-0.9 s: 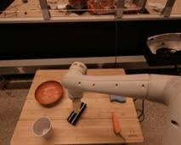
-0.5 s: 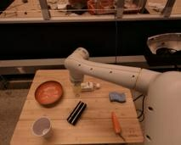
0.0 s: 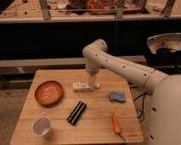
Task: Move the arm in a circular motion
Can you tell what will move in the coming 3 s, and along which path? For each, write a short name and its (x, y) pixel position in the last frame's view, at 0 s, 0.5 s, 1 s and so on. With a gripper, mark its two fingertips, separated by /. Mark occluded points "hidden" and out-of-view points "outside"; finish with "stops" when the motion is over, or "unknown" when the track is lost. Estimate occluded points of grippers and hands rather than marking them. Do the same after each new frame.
robot's right gripper: (91, 87)/(89, 71) (109, 90)/(109, 74) (128, 100)/(128, 82) (129, 109)/(128, 89) (112, 119)/(110, 98) (92, 124)/(89, 103) (82, 113)/(78, 94)

